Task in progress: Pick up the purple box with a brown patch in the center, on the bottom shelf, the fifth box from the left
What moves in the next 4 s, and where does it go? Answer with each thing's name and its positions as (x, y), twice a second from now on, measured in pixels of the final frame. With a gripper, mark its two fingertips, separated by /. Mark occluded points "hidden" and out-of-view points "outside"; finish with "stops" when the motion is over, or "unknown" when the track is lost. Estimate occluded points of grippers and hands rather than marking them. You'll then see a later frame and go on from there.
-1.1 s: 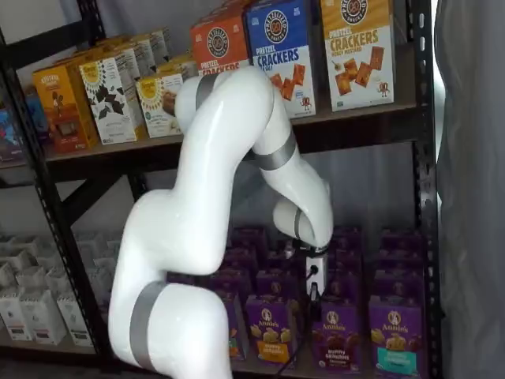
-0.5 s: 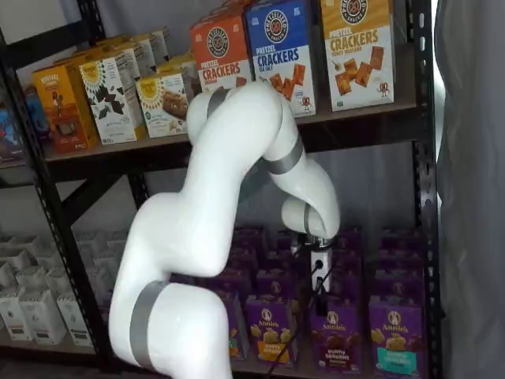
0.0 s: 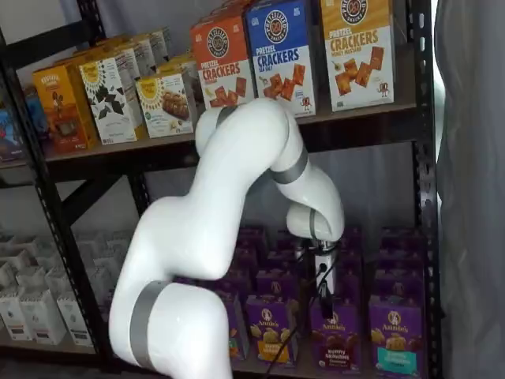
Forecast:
purple Annie's box with brown patch: (335, 336) (197, 344) (335, 336) (335, 336) (335, 336) (334, 336) (331, 336) (326, 337) (322, 338)
gripper: (327, 314)/(330, 290) (333, 324)/(335, 300) (333, 328)/(335, 306) (332, 327)/(334, 310) (331, 327)/(333, 309) (331, 325)/(333, 313) (330, 323)/(331, 314) (325, 323)/(327, 314) (315, 323)/(316, 313)

